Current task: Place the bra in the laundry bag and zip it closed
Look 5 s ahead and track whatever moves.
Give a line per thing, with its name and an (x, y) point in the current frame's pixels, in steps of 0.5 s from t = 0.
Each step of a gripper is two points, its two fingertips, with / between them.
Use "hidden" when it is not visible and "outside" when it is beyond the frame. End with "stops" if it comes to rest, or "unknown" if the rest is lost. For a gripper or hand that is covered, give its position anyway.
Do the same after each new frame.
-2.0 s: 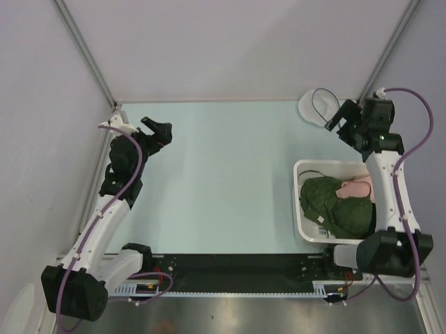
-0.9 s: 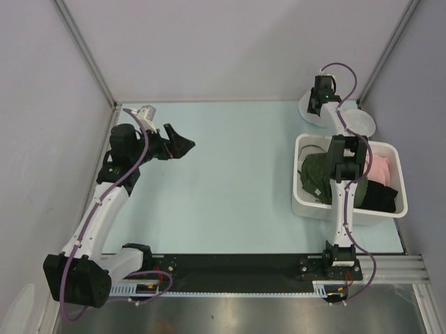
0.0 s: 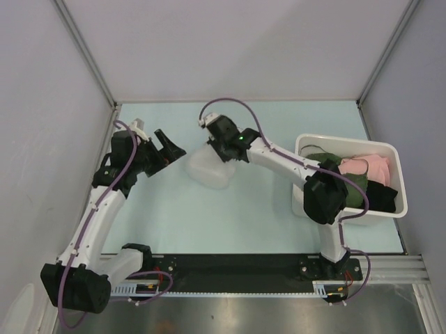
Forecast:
white mesh laundry bag: (211, 167) (211, 182) (213, 186) (213, 186) (210, 185) (197, 182) (183, 179) stops
green bra: (332, 181) (332, 181) (332, 181) (332, 181) (331, 181) (330, 181) (326, 168) (317, 138) (275, 139) (255, 181) (261, 211)
robot's left gripper: (167, 163)/(184, 152) (166, 167)/(182, 152) (189, 186)/(209, 178) (188, 194)/(210, 186) (186, 195)/(199, 191) (168, 175)/(168, 175) (139, 171)/(163, 162) (179, 160)/(204, 157) (175, 154)/(198, 149) (184, 178)/(204, 172) (203, 198)/(222, 194)
robot's right gripper: (225, 153)/(225, 153) (213, 189)/(226, 179) (292, 133)/(315, 144) (310, 169)/(328, 176) (303, 168)/(320, 172) (308, 170)/(315, 171) (323, 153)/(323, 153) (322, 119)/(322, 119) (281, 104)/(281, 104) (263, 174)/(263, 174) (270, 206)/(270, 206)

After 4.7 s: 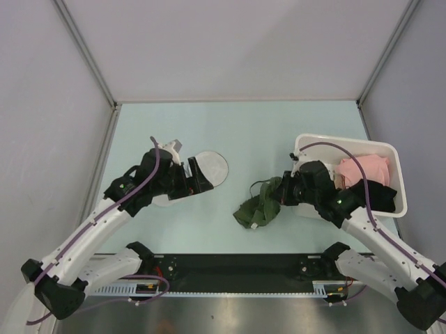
green bra: (261, 206) (261, 216) (261, 218) (261, 218) (261, 218) (258, 215) (239, 188) (223, 164) (214, 143) (210, 130) (206, 125)
robot's left gripper: (192, 192)/(212, 186) (208, 200)/(228, 196) (221, 200)/(240, 199) (252, 192)/(267, 195) (247, 213)/(262, 218) (250, 218)/(250, 218) (232, 190)/(232, 190) (216, 189)/(216, 189) (208, 156)/(208, 156) (209, 143)/(209, 143) (203, 140)/(203, 140)
robot's right gripper: (271, 195)/(271, 195) (264, 212)/(264, 212) (249, 212)/(268, 207) (270, 200)/(292, 198) (276, 197)/(298, 196) (274, 198)/(295, 198) (258, 197)/(277, 194) (232, 192)/(244, 189) (221, 185)/(233, 185) (211, 154)/(219, 162) (214, 152)/(223, 162)

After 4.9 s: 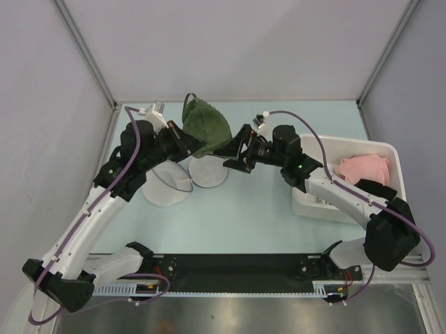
white mesh laundry bag: (183, 179) (183, 179) (183, 179) (183, 179) (183, 179) (183, 179) (183, 179) (183, 179) (192, 183) (194, 191) (195, 194)
green bra: (206, 126) (204, 124) (204, 131) (204, 136) (204, 136) (198, 143) (195, 157) (203, 169) (222, 178) (211, 196) (199, 197)
robot's left gripper: (204, 142)/(204, 142) (202, 140)/(202, 140) (203, 144)/(203, 144) (204, 152)/(204, 152) (203, 154)/(205, 152) (164, 167)/(185, 157) (144, 180)/(162, 168) (157, 180)/(162, 178) (183, 182)/(183, 182) (185, 205)/(185, 205) (183, 206)/(183, 206)
robot's right gripper: (214, 153)/(223, 163) (211, 146)/(219, 156) (209, 140)/(215, 151) (206, 140)/(211, 148) (205, 144)/(205, 144) (200, 149)/(200, 149) (195, 162)/(196, 162) (202, 175)/(203, 175) (227, 179)/(227, 179) (220, 196)/(220, 196) (204, 198)/(205, 198)

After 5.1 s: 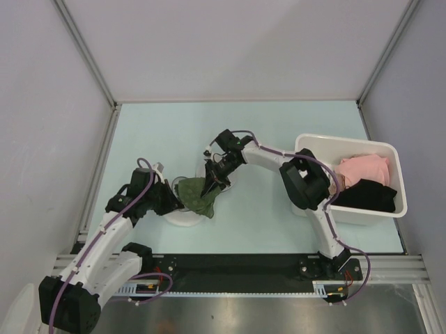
green bra: (197, 196) (191, 191) (185, 188) (189, 191) (191, 192) (190, 193) (191, 196) (192, 196) (196, 194) stops
robot's left gripper: (183, 206)/(183, 206) (183, 206)/(183, 206) (190, 204)/(190, 204) (188, 198)/(196, 195) (168, 207)/(177, 196) (169, 221)/(169, 221) (174, 209)/(174, 209) (160, 191)/(164, 186) (189, 171)/(194, 168) (209, 179)/(210, 179) (202, 191)/(202, 191)
robot's right gripper: (203, 198)/(204, 198) (193, 193)/(194, 194) (180, 194)/(180, 195) (183, 196)/(183, 197) (189, 201)/(190, 202) (193, 201)/(194, 201) (192, 206)/(193, 207) (190, 203)/(197, 205) (200, 195)/(219, 198) (238, 177)/(251, 179) (239, 176)/(241, 176)

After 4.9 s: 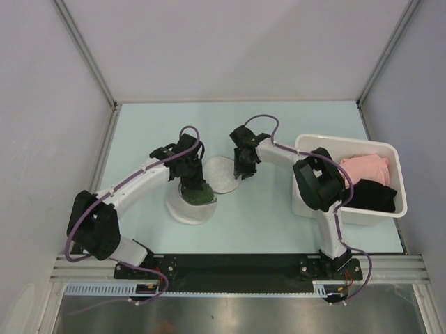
white mesh laundry bag: (201, 191) (207, 185) (214, 180) (221, 177) (224, 178) (223, 178) (217, 179) (211, 186) (210, 186) (211, 185) (213, 183)
green bra: (197, 193) (198, 196) (202, 194) (208, 187) hidden hidden (211, 191) hidden hidden hidden hidden
robot's left gripper: (203, 188)/(204, 188) (200, 201)/(200, 201) (204, 196)/(205, 196) (202, 170)/(221, 171) (234, 172)/(255, 183) (238, 167)/(238, 167) (211, 178)/(211, 178) (204, 192)/(204, 192) (203, 193)/(203, 193) (196, 198)/(202, 193) (208, 205)/(217, 205)
robot's right gripper: (237, 177)/(242, 178) (249, 172)/(249, 172) (260, 156)/(260, 156) (260, 154)/(260, 154) (254, 158)/(254, 158) (248, 160)/(253, 161) (235, 174)/(253, 180) (222, 187)/(232, 196) (222, 194)/(230, 203) (221, 193)/(222, 195) (221, 186)/(222, 187)

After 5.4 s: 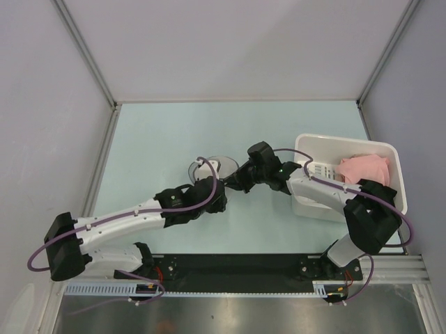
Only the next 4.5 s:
white mesh laundry bag: (214, 182) (216, 181) (217, 181) (221, 183) (226, 183) (230, 182) (232, 184) (232, 184) (235, 170) (237, 168)
robot's left gripper: (217, 199)/(226, 200) (216, 191)/(219, 191) (213, 190)/(213, 190) (207, 193)/(207, 193) (215, 197)/(215, 197) (233, 193)/(233, 193) (240, 197)/(240, 197) (235, 195)/(235, 195) (204, 197)/(204, 197) (229, 184)/(239, 184)
robot's right gripper: (222, 182)/(223, 183) (223, 183)/(224, 184) (225, 184)/(226, 185) (231, 183)/(232, 184) (230, 173)/(231, 173) (245, 166)/(262, 176) (242, 177)/(250, 187) (240, 184)/(240, 184) (248, 159)/(248, 159) (243, 165)/(243, 165)

